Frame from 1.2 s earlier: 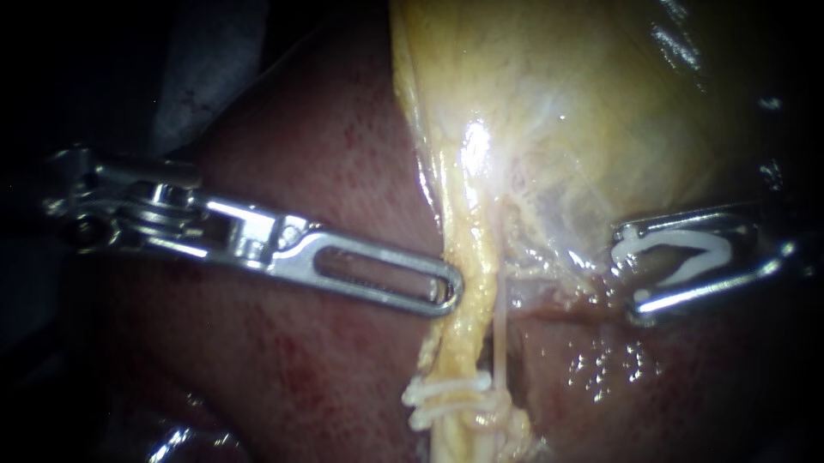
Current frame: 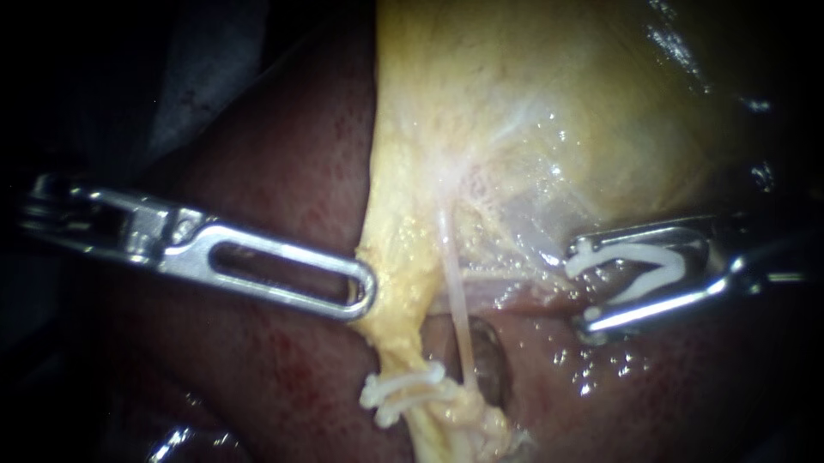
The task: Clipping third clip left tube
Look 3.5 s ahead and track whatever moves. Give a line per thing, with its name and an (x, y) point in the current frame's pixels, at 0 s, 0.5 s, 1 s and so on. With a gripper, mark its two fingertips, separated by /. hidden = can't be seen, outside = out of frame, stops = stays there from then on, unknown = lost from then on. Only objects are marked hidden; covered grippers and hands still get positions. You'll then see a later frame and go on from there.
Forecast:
white surgical clip: (627, 277) (501, 332) (469, 340) (431, 351) (400, 358) (401, 352) (405, 343) (402, 341)
left gripper: (375, 291)/(368, 287) (380, 293)/(373, 289) (381, 293)/(375, 289) (384, 295)/(377, 291) (388, 295)/(380, 291) stops
right gripper: (568, 246)/(581, 334) (448, 302)/(449, 387) (426, 307)/(417, 390) (393, 322)/(372, 405) (350, 334)/(354, 410) (354, 329)/(351, 400) (356, 328)/(352, 375) (349, 336)/(345, 354)

